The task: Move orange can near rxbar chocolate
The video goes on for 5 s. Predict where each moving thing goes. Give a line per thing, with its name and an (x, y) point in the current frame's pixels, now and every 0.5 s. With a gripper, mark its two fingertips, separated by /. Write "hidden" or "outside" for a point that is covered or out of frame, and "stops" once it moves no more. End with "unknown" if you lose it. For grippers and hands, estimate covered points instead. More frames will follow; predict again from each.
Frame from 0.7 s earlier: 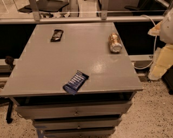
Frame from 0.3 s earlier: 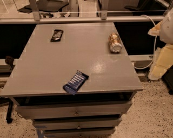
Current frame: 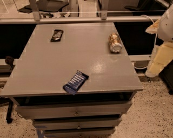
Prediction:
orange can: (115, 43) (115, 43) (115, 43) (115, 43) (115, 43) (115, 43) (115, 43) (114, 42) (111, 42) (107, 41) (97, 36)
robot gripper with yellow fingers: (148, 75)/(146, 31) (128, 57)/(136, 23) (114, 42)/(131, 18) (103, 38)/(123, 19) (98, 38)/(122, 24) (97, 40)/(124, 29) (97, 42)/(123, 33) (98, 42)/(118, 34) (99, 39)/(113, 33) (97, 36)/(106, 30) (87, 29)/(94, 24)

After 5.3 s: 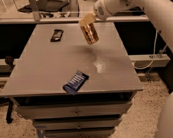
orange can: (89, 32) (80, 28) (71, 23) (65, 20) (65, 22) (66, 26) (68, 28) (68, 31) (66, 32) (67, 31) (68, 31)
robot gripper with yellow fingers: (80, 24)/(86, 20) (72, 19)/(78, 14) (65, 14)/(70, 8) (59, 11)/(64, 4) (59, 14)/(65, 7) (60, 18)/(66, 11) (62, 20)/(67, 14) (63, 24)/(68, 17) (61, 25)/(67, 18) (62, 24)/(67, 18) (62, 25)/(71, 17)

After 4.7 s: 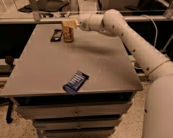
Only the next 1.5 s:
robot gripper with yellow fingers: (62, 23)/(67, 18) (62, 25)/(72, 16) (68, 24)/(84, 11) (75, 22)/(94, 7)

